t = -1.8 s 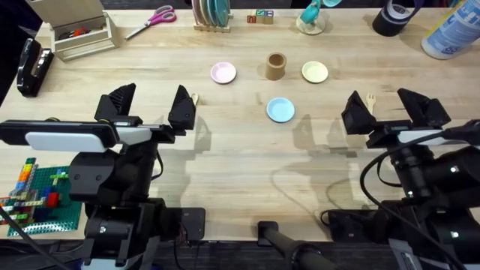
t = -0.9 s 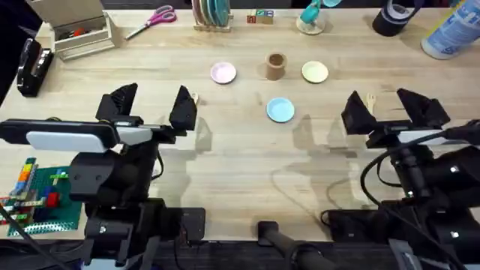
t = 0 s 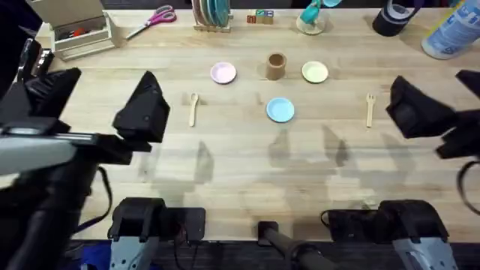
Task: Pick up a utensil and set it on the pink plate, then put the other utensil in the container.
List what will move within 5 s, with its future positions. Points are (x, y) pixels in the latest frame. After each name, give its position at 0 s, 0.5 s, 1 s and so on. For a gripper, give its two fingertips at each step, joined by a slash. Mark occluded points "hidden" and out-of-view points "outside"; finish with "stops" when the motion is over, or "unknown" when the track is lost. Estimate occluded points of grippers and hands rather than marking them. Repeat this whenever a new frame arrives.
robot's left gripper: (78, 70)/(143, 72) (76, 67)/(143, 70) (81, 62)/(145, 65) (92, 69)/(152, 71) (94, 66)/(153, 68) (124, 72)/(171, 73) (153, 93)/(191, 96) (168, 95)/(203, 96) (173, 106)/(205, 104) (176, 106)/(207, 105) (195, 104)/(196, 104)
robot's right gripper: (402, 78)/(460, 73) (406, 74)/(465, 69) (398, 65)/(454, 62) (391, 64)/(444, 57) (391, 64)/(445, 57) (391, 64)/(445, 57) (391, 64)/(445, 57) (388, 65)/(441, 58) stops

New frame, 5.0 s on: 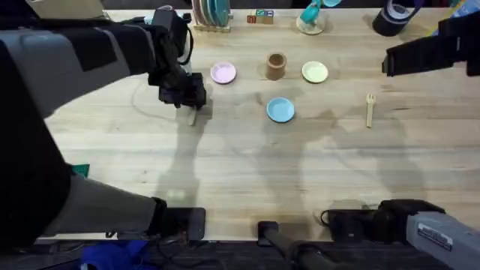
wooden spoon: (194, 110) (193, 104) (204, 87) (217, 71) (220, 73) (221, 75) stops
robot's left gripper: (195, 104)/(196, 104) (195, 104)/(195, 104) (210, 59)/(210, 59) (219, 67)/(219, 67) (223, 66)/(223, 66) (221, 68)/(225, 68) (213, 70)/(232, 70) (204, 68)/(237, 70) (197, 69)/(233, 74) (182, 78)/(222, 84) (159, 90)/(205, 98)

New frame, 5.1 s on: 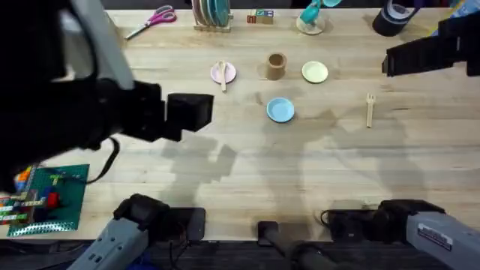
robot's left gripper: (152, 90)/(200, 99) (153, 87)/(201, 103) (192, 86)/(228, 114) (200, 75)/(236, 103) (204, 73)/(239, 99) (210, 59)/(245, 86) stops
robot's right gripper: (387, 65)/(439, 58) (387, 65)/(439, 58) (387, 65)/(439, 58) (387, 65)/(439, 58) (382, 67)/(431, 61) (364, 70)/(408, 71) (367, 95)/(406, 107) (358, 97)/(392, 108) (351, 100)/(383, 110) (362, 103)/(373, 107) (367, 105)/(368, 105)

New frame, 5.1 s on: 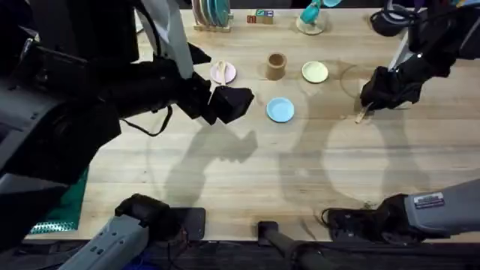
wooden fork: (367, 109) (365, 64) (363, 20) (354, 5) (335, 3) (311, 13) (292, 17) (280, 28) (273, 40) (270, 50) (269, 56)
robot's right gripper: (367, 104)/(368, 105) (375, 68)/(375, 68) (368, 6)/(368, 6) outside outside (312, 3)/(312, 3) (293, 12)/(293, 12) (284, 29)/(284, 29) (274, 41)/(274, 41) (272, 52)/(272, 48) (272, 60)/(274, 30)

